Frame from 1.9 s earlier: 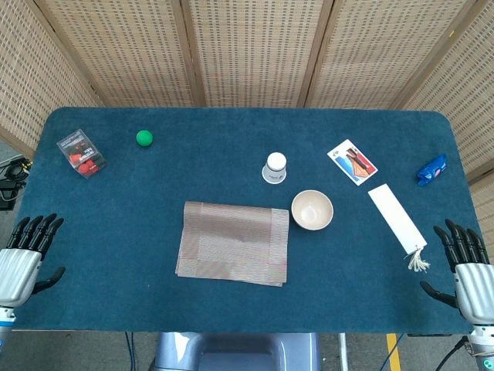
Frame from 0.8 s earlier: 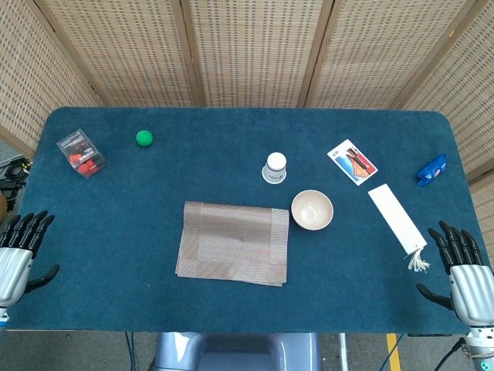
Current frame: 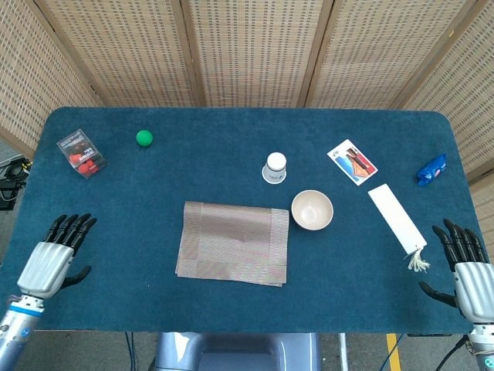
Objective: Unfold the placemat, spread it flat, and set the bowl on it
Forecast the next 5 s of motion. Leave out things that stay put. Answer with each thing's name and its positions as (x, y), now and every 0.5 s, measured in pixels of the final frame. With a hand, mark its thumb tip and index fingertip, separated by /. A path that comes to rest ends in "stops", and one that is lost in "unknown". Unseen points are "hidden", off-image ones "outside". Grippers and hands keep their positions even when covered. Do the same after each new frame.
brown woven placemat: (233, 243) (233, 243) (233, 243) (233, 243) (233, 243) (234, 243) (235, 242) (234, 242) (233, 241) (231, 235) (229, 221)
left robot hand: (90, 267)/(96, 220) (152, 272)/(169, 232) (169, 280)/(191, 242) (174, 280)/(196, 245) (179, 277)/(199, 248) (188, 264)/(200, 240) (194, 254)/(200, 233) (194, 250)/(201, 227) (195, 222)/(202, 198) (192, 171)/(194, 145) (183, 138)/(181, 112)
right robot hand: (420, 283)/(433, 226) (424, 286)/(439, 229) (429, 286)/(446, 228) (430, 285)/(448, 228) (430, 285)/(448, 228) (430, 285)/(448, 228) (430, 286)/(448, 229) (430, 286)/(449, 228) (436, 283)/(456, 226) (444, 277)/(467, 222) (448, 275)/(470, 220)

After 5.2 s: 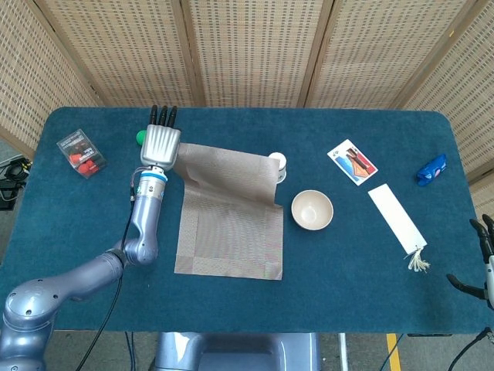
beige bowl: (312, 210) (312, 210) (312, 210) (312, 210) (312, 210) (312, 210) (312, 210) (312, 210) (313, 209) (318, 205) (337, 196)
left robot hand: (178, 134)/(175, 107) (169, 142)/(174, 111) (151, 166)/(158, 125) (112, 221)/(114, 174) (87, 250)/(85, 201) (79, 252)/(73, 204) (77, 252)/(73, 203) (78, 249)/(72, 201) (77, 246)/(70, 198) stops
right robot hand: (448, 275)/(470, 220) (445, 276)/(467, 221) (440, 278)/(459, 223) (431, 280)/(445, 228) (400, 273)/(406, 229) (354, 258)/(351, 224) (335, 252)/(329, 222) (326, 243)/(321, 222) (320, 237)/(317, 224) (321, 230)/(320, 224) (339, 221)/(338, 214)

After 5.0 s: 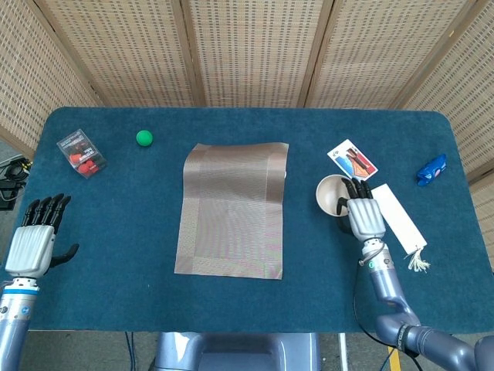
beige bowl: (337, 196) (371, 189) (385, 193) stops
right robot hand: (339, 221)/(338, 214) (372, 212)/(372, 207) (385, 218)/(387, 197) (371, 232)/(371, 187) (335, 252)/(329, 203) (304, 271)/(293, 223) (283, 281)/(270, 237) (280, 284)/(268, 240) (277, 282)/(266, 239) (276, 276)/(266, 236) (279, 269)/(269, 242)

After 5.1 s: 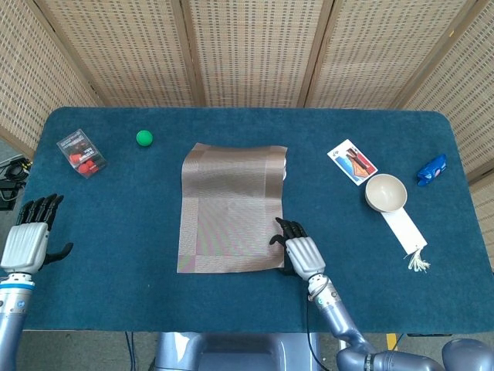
brown woven placemat: (232, 209) (232, 209) (233, 209) (241, 213) (264, 229) (283, 238) (294, 237) (299, 235) (296, 234) (299, 236) (301, 237)
left robot hand: (72, 244)/(63, 196) (71, 244)/(63, 196) (71, 244)/(63, 196) (74, 246)/(65, 198) (77, 247)/(70, 199) (77, 247)/(71, 199) (77, 247)/(71, 199) (78, 247)/(71, 199) (78, 247)/(71, 199) (79, 247)/(72, 200) (83, 248)/(75, 200)
right robot hand: (279, 268)/(270, 243) (280, 267)/(277, 256) (282, 267)/(280, 258) (294, 272)/(292, 263) (323, 285)/(323, 276) (353, 284)/(354, 275) (370, 268)/(370, 260) (376, 249)/(375, 241) (365, 238)/(363, 226) (379, 233)/(377, 205) (405, 247)/(410, 197)

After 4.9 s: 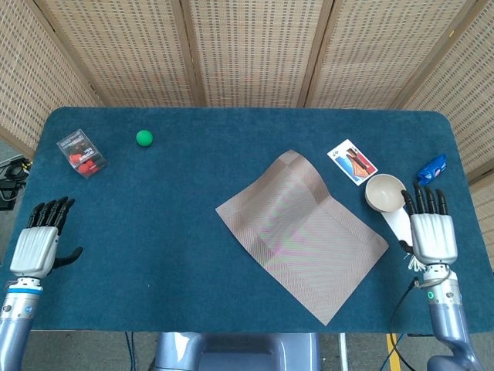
left robot hand: (82, 248)/(74, 200) (91, 245)/(87, 194) (125, 225)/(131, 176) (174, 215)/(191, 169) (203, 211)/(222, 171) (218, 211)/(236, 176) (228, 210)/(242, 179) (239, 201)/(246, 179) (241, 198)/(244, 178) (237, 200)/(242, 179) (236, 197)/(242, 176)
right robot hand: (401, 242)/(403, 192) (420, 263)/(435, 211) (431, 262)/(450, 210) (435, 260)/(457, 207) (437, 258)/(460, 207) (439, 257)/(463, 206) (437, 257)/(461, 206) (435, 258)/(458, 207) (435, 258)/(456, 209) (435, 259)/(456, 210) (433, 260)/(453, 210)

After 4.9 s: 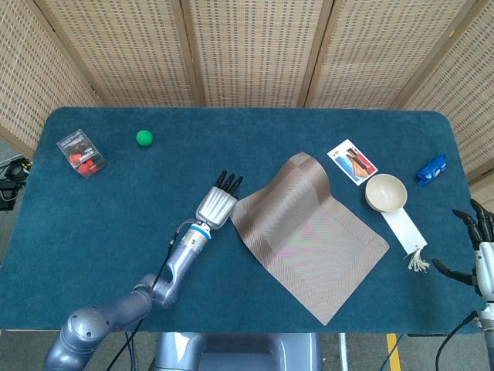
brown woven placemat: (307, 237) (301, 235) (286, 234) (269, 236) (258, 239) (255, 246) (253, 254) (251, 258) stops
white paper cup: hidden hidden hidden (278, 169) (285, 171) (289, 165) stops
left robot hand: (236, 198)/(242, 177) (228, 194)/(233, 172) (206, 196)/(211, 173) (185, 212)/(191, 188) (174, 238)/(184, 214) (174, 257)/(186, 233) (178, 281)/(193, 257) (172, 300)/(193, 273) (152, 314)/(186, 277) (120, 276)/(135, 228) (103, 264)/(114, 215)
right robot hand: (433, 260)/(453, 210) (431, 261)/(451, 212) (429, 263)/(448, 213) (427, 264)/(445, 215) (428, 265)/(446, 216) (427, 267)/(445, 217) (425, 267)/(443, 219) (423, 269)/(441, 220) (422, 270)/(439, 221) (414, 271)/(425, 223) (397, 252)/(403, 202)

